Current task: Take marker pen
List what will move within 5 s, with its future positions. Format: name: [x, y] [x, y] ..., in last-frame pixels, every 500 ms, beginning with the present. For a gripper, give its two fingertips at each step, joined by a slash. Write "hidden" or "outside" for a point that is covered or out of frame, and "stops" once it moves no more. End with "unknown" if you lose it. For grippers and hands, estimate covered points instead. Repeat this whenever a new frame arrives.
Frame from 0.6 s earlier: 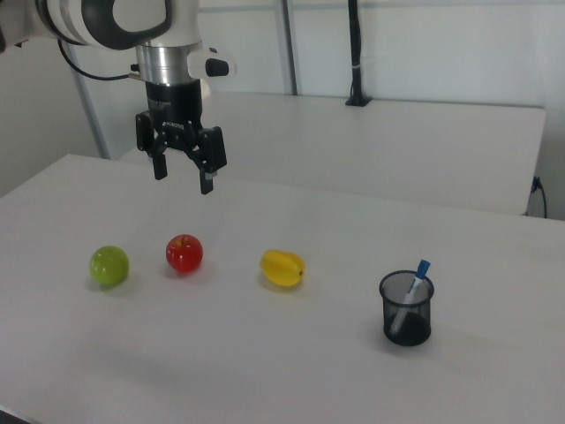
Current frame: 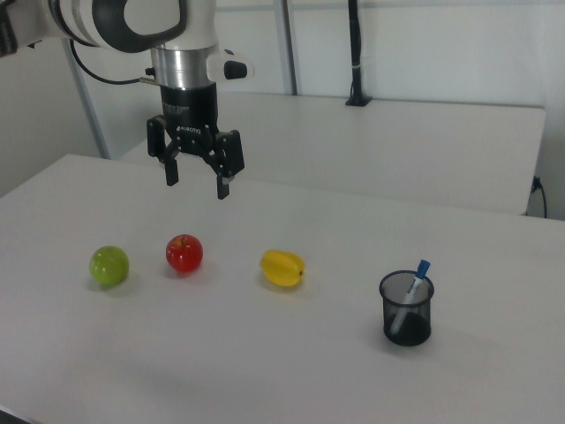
blue and white marker pen: [410, 297] [410, 297] [410, 297] [410, 297] [410, 297] [410, 297] [410, 297] [410, 297] [409, 295] [409, 294] [409, 257]
gripper: [223, 196]/[177, 185] [220, 193]/[174, 182] [252, 185]/[209, 174] [317, 203]/[278, 192] [376, 225]/[338, 208] [428, 257]/[392, 229] [440, 279]/[411, 255] [438, 277]/[418, 262] [435, 271]/[423, 263] [433, 268]/[426, 263] [439, 236]/[431, 232]

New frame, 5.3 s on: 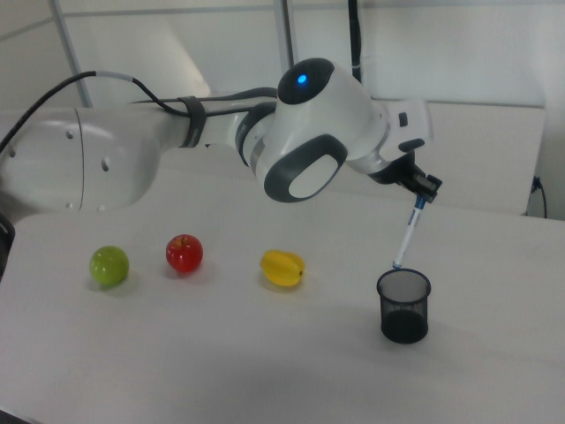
blue and white marker pen: [410, 229] [351, 192] [291, 176] [230, 193] [220, 219] [226, 247] [229, 254] [231, 259] stops
gripper: [431, 198]/[423, 194] [379, 137]/[372, 134] [311, 146]/[304, 142] [244, 159]/[238, 156] [227, 210]/[221, 207] [240, 224]/[233, 222] [251, 232]/[240, 229] [255, 213]/[235, 207] [240, 184]/[206, 171] [217, 190]/[180, 175] [202, 206]/[163, 194]

